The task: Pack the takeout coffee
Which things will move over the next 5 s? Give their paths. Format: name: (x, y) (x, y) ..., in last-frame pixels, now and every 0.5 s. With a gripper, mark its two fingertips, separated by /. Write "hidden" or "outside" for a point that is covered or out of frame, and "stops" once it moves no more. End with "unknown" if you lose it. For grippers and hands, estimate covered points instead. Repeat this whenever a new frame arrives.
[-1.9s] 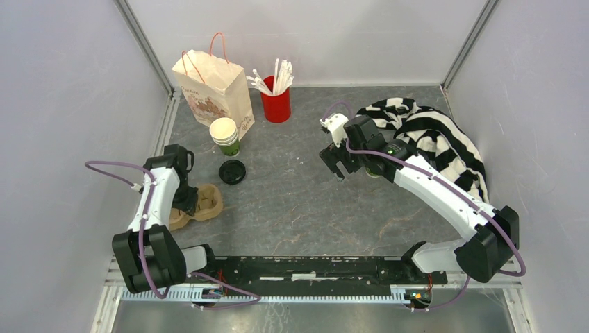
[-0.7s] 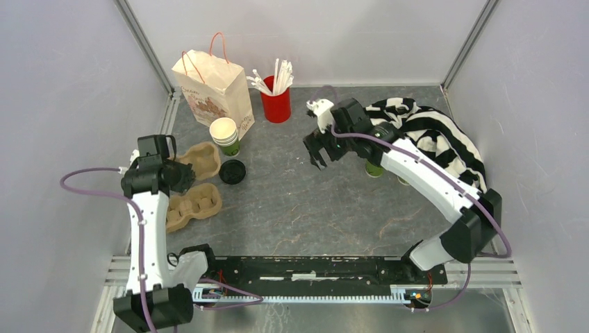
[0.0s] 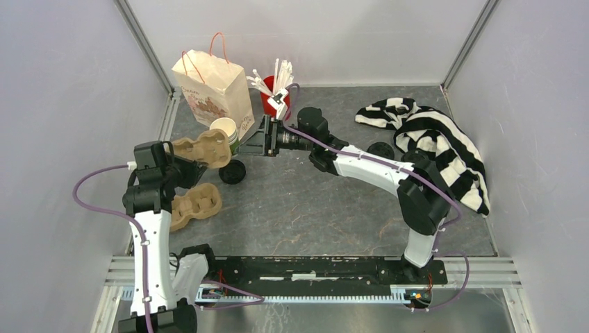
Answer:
brown cardboard cup carrier: (199, 152) (200, 153) (201, 155) (202, 156) (219, 168) (325, 121) (357, 122) (369, 121) (369, 120) (367, 120) (363, 121)
paper bag with orange handles: (214, 94) (214, 94) (214, 94) (214, 94) (214, 94) (214, 94) (214, 94) (214, 94) (221, 96) (229, 100) (237, 105)
robot's left gripper: (205, 164)/(205, 164) (208, 167)/(208, 167) (208, 168)/(208, 168) (208, 169)/(208, 169) (203, 176)/(211, 157) (196, 125)/(208, 107) (196, 82)/(212, 64) (194, 74)/(203, 66) (212, 65)/(212, 65) (231, 74)/(231, 74) (241, 82)/(241, 82)
robot's right gripper: (237, 151)/(243, 151) (235, 151)/(241, 153) (230, 149)/(234, 150) (227, 150)/(229, 150) (248, 156)/(248, 156) (349, 118)/(349, 118) (371, 119)/(371, 119) (379, 121)/(379, 121) stops

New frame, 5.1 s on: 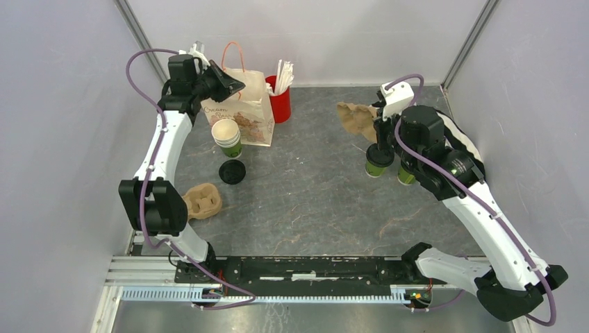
brown cardboard cup carrier: (363, 121) (360, 122) (360, 119) (374, 103) (374, 102) (374, 104) (374, 105) (376, 107) (380, 104) (378, 113) (381, 112)
paper bag with orange handles: (239, 107) (255, 110) (274, 119) (291, 146) (289, 160) (289, 165) (288, 165) (297, 162) (307, 162) stops
robot's left gripper: (244, 85)/(244, 85) (257, 96)/(257, 96) (270, 106)/(270, 106) (294, 129)/(294, 129) (271, 144)/(280, 141) (246, 160)/(266, 147) (256, 156)/(272, 151) (275, 146)/(275, 146) (281, 134)/(290, 138) (249, 164)/(276, 152) (270, 183)/(291, 161)
robot's right gripper: (375, 123)/(375, 123) (375, 124)/(375, 124) (372, 121)/(372, 121) (389, 107)/(389, 107) (389, 107)/(389, 107) (389, 110)/(389, 110) (389, 110)/(389, 110) (391, 112)/(391, 112) (400, 108)/(400, 108) (397, 122)/(397, 122) (401, 122)/(401, 122)

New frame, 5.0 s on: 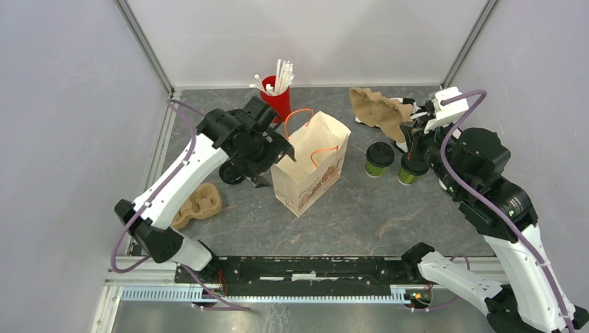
brown cardboard cup carrier: (381, 112) (383, 106) (373, 125) (369, 154) (354, 175) (336, 165) (328, 154) (323, 152) (310, 155) stops
robot's left gripper: (272, 183)/(292, 161) (288, 169)/(289, 168) (281, 142)/(281, 142) (278, 144)/(278, 144) (277, 145)/(277, 145) (274, 152)/(274, 152) (278, 158)/(278, 158) (284, 161)/(284, 161) (286, 163)/(286, 163) stops
robot's right gripper: (402, 121)/(402, 121) (405, 113)/(405, 113) (393, 127)/(393, 127) (414, 153)/(414, 153) (370, 183)/(370, 183) (370, 164)/(370, 164) (357, 149)/(357, 149) (339, 150)/(339, 150) (326, 148)/(326, 148) (318, 152)/(318, 152) (319, 152)/(334, 145)

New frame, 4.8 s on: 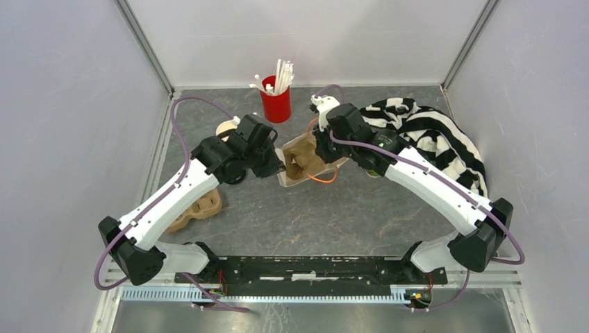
brown cardboard cup carrier: (307, 158) (316, 157) (322, 157) (320, 166) (318, 170) (317, 172) (317, 173) (308, 170) (307, 177) stops
paper bag with orange handles: (313, 157) (320, 156) (326, 155) (325, 160) (322, 161) (319, 161) (318, 161) (311, 158) (307, 167) stops
robot's left gripper: (284, 168)/(284, 168) (287, 165)/(287, 165) (290, 158)/(290, 158) (289, 158)/(289, 158) (286, 159)/(286, 159) (285, 160)/(286, 159) (277, 152)/(286, 149) (279, 141)/(279, 141) (254, 150)/(275, 145) (254, 156)/(278, 150) (253, 156)/(279, 151)
robot's right gripper: (317, 151)/(318, 150) (320, 138)/(345, 126) (322, 166)/(346, 151) (307, 172)/(328, 158) (325, 160)/(339, 151) (358, 133)/(389, 125) (343, 133)/(357, 127) (344, 135)/(344, 135) (336, 127)/(354, 121) (378, 145)/(406, 139) (369, 152)/(394, 145)

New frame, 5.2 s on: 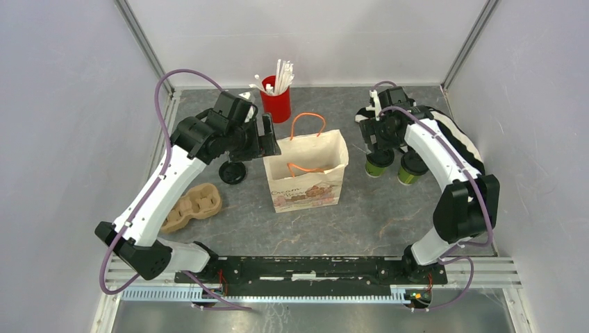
brown cardboard cup carrier: (306, 179) (306, 179) (306, 179) (306, 179) (306, 179) (306, 179) (306, 179) (306, 179) (305, 178) (302, 176) (295, 172)
green coffee cup with black lid: (378, 160) (378, 161) (378, 161) (378, 163) (378, 164) (380, 159) (377, 128) (345, 126) (320, 145) (315, 155) hidden
robot's left gripper: (253, 157)/(279, 152) (252, 156)/(279, 152) (253, 156)/(278, 152) (254, 157)/(279, 153) (254, 157)/(280, 153) (254, 157)/(278, 153) (261, 159)/(277, 157) (263, 156)/(274, 155) (266, 148)/(270, 147) (269, 142)/(269, 142) (266, 134)/(266, 134)
robot's right gripper: (370, 152)/(395, 146) (369, 154)/(392, 149) (370, 154)/(391, 150) (371, 156)/(391, 151) (368, 160)/(393, 154) (370, 159)/(392, 154) (376, 126)/(399, 120) (356, 128)/(372, 111) (323, 155)/(335, 134) (317, 159)/(331, 137) (309, 169)/(321, 144)

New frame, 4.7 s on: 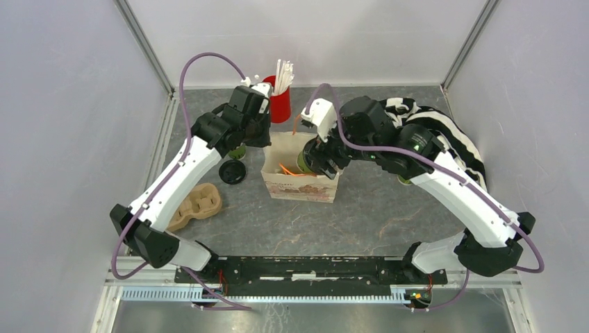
brown cardboard cup carrier: (301, 176) (293, 170) (296, 166) (297, 166) (297, 166) (297, 166) (295, 166) (295, 165) hidden hidden hidden
robot's left gripper: (269, 139)/(269, 139) (265, 136)/(265, 136) (262, 141)/(262, 141) (261, 141)/(261, 141) (258, 146)/(258, 146) (255, 153)/(255, 153) (256, 156)/(256, 156) stops
robot's right gripper: (313, 163)/(326, 141) (304, 175)/(314, 149) (296, 186)/(298, 159) (296, 192)/(296, 166) (297, 195)/(296, 169) (295, 191)/(291, 168) (301, 185)/(299, 162) (302, 183)/(299, 160) (298, 177)/(295, 155) (304, 179)/(300, 157) (298, 176)/(294, 155)

